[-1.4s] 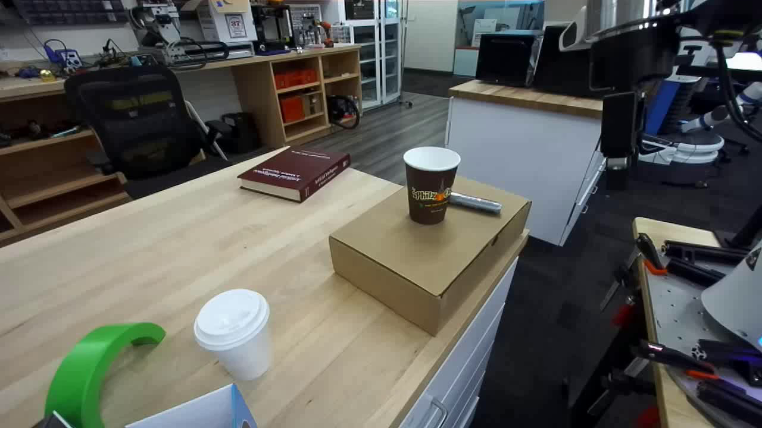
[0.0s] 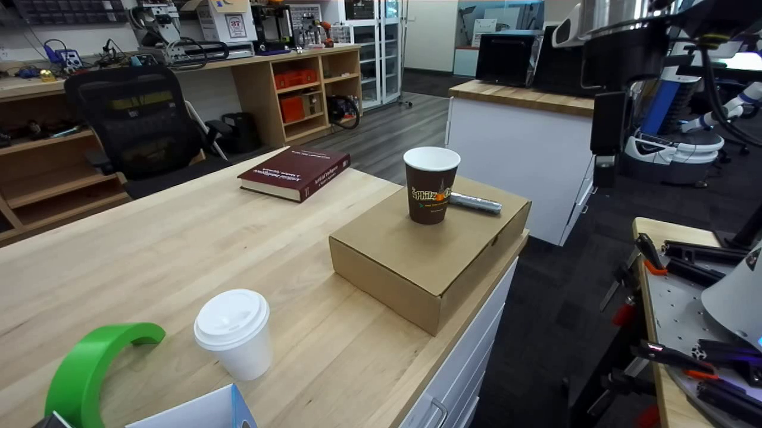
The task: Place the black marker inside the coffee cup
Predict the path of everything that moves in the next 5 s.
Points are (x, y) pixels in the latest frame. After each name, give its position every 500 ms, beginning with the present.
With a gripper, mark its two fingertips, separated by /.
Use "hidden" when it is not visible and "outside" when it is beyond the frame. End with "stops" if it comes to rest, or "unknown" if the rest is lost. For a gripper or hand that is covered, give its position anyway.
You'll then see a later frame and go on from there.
gripper: (609, 172)/(602, 186) (566, 156)/(561, 171) (536, 142)/(534, 160) (523, 140)/(522, 159) (523, 141)/(522, 160) (512, 156)/(511, 177) (498, 166)/(498, 190) (492, 173)/(492, 199) (488, 184)/(488, 209) (485, 195)/(486, 215) (481, 202)/(481, 209)

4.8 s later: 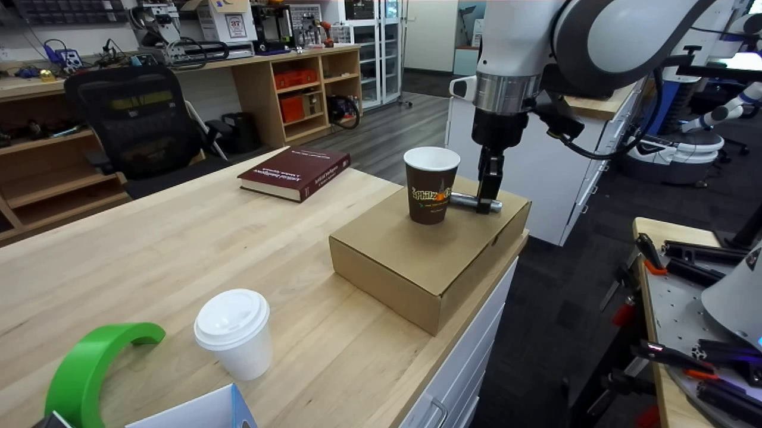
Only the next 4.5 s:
marker with black cap: (466, 201) (466, 198) (467, 176) (479, 136) (491, 95) (489, 96) (489, 103) (475, 120) (461, 136) (443, 158)
gripper: (482, 199)/(482, 211) (481, 202)/(481, 208) (483, 180)/(483, 186) (499, 141)/(499, 146) (510, 99)/(511, 104) (509, 94)/(512, 100) (509, 98)/(514, 104) (500, 106)/(506, 113) (477, 123)/(484, 130) (454, 125)/(470, 139)

